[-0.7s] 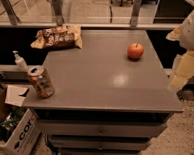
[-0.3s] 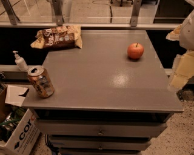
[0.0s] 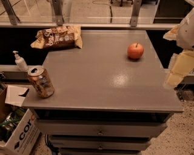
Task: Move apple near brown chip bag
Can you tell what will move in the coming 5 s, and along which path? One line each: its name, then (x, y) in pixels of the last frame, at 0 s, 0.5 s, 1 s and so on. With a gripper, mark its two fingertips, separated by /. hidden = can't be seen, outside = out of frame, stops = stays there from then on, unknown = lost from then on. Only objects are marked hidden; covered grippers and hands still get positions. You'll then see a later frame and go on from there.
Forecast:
red apple: (135, 51) (135, 51) (135, 51) (135, 51) (135, 51) (135, 51) (135, 51) (135, 51) (135, 48) (133, 44) (126, 37)
robot gripper: (167, 87)/(164, 37) (156, 77)/(156, 33) (148, 69)/(153, 33) (144, 65)/(151, 33) (141, 64)/(149, 33) (137, 63)/(148, 34) (133, 62)/(146, 36) (133, 61)/(142, 41) (133, 57)/(139, 43) (131, 53)/(136, 41) (125, 47)/(130, 36)

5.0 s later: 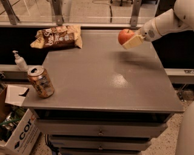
red apple: (126, 37) (114, 37) (111, 38) (104, 38) (96, 40) (88, 41) (84, 43) stops
robot gripper: (125, 47)/(130, 36) (114, 48)/(117, 36) (110, 48)/(114, 36) (103, 49)/(106, 37) (96, 49)/(98, 38) (88, 51)/(90, 39) (83, 52)/(85, 41) (83, 52)/(85, 41) (83, 52)/(85, 41) (82, 53)/(86, 38) (81, 55)/(90, 33)

